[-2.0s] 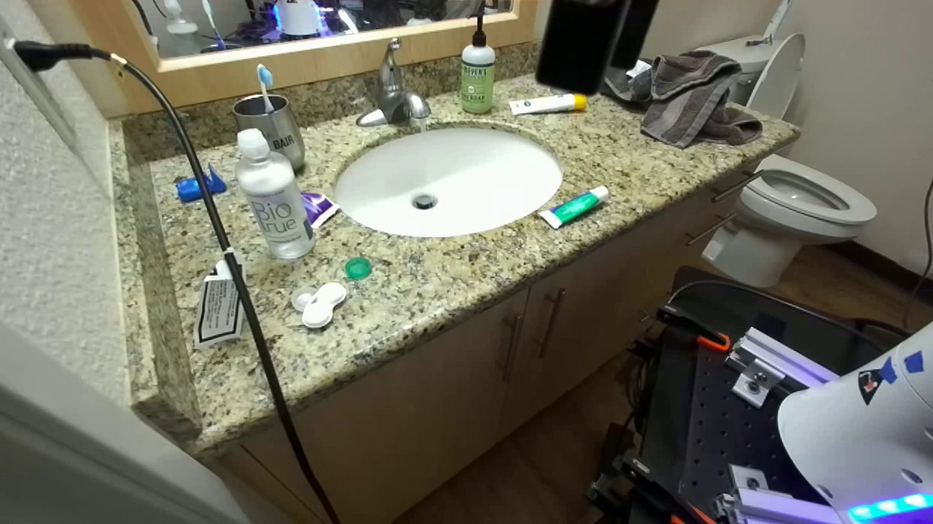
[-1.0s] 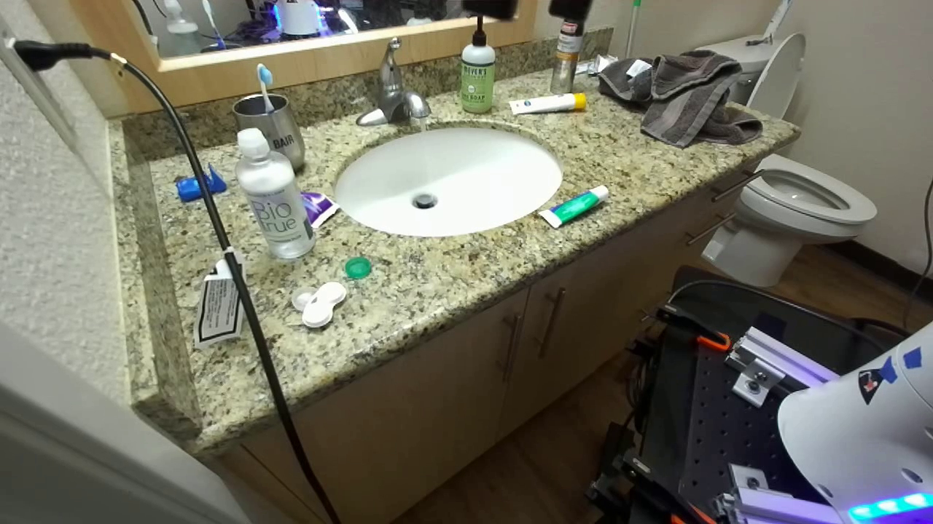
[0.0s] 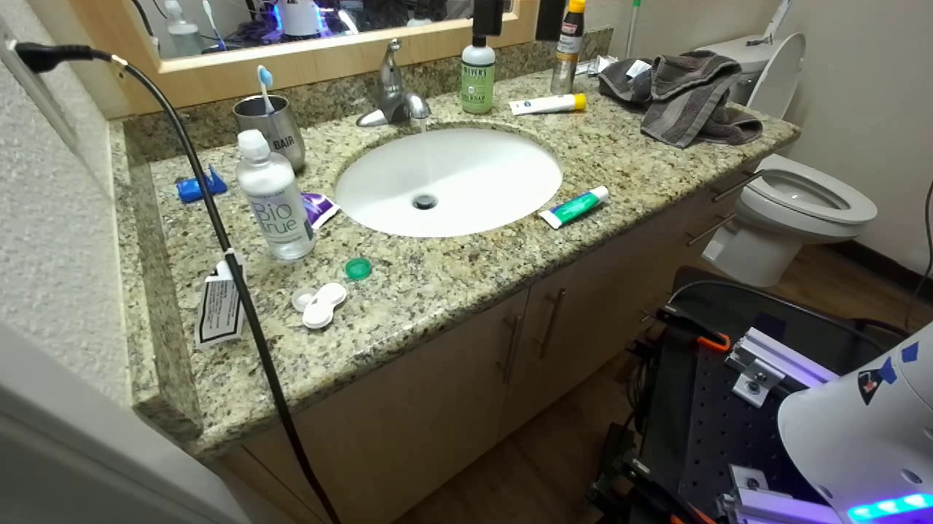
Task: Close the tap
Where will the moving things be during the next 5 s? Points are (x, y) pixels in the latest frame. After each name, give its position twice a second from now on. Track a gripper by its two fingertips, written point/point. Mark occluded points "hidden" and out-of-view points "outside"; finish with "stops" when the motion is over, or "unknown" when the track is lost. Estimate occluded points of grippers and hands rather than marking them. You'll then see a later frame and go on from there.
gripper: (544, 39)/(492, 35) (526, 27)/(466, 32) (520, 21)/(476, 36) (485, 5)/(435, 17) (463, 33)/(413, 45) (433, 33)/(382, 41) (443, 46)/(397, 52) (440, 26)/(393, 29) (442, 33)/(395, 35) (444, 37)/(396, 38) (472, 54)/(427, 61)

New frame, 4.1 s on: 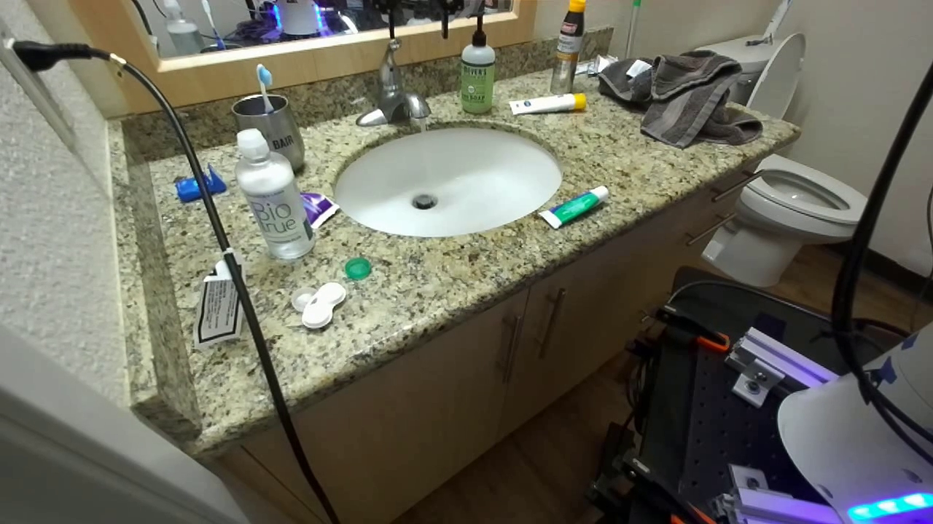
gripper: (443, 36)/(395, 37) (447, 36)/(400, 38) (474, 61)/(430, 68) (451, 19)/(404, 18) (443, 24)/(394, 23) (446, 40)/(398, 41) (453, 48)/(405, 50) (481, 74)/(433, 84) (459, 56)/(409, 61) (441, 30)/(392, 32) (450, 38)/(403, 42)

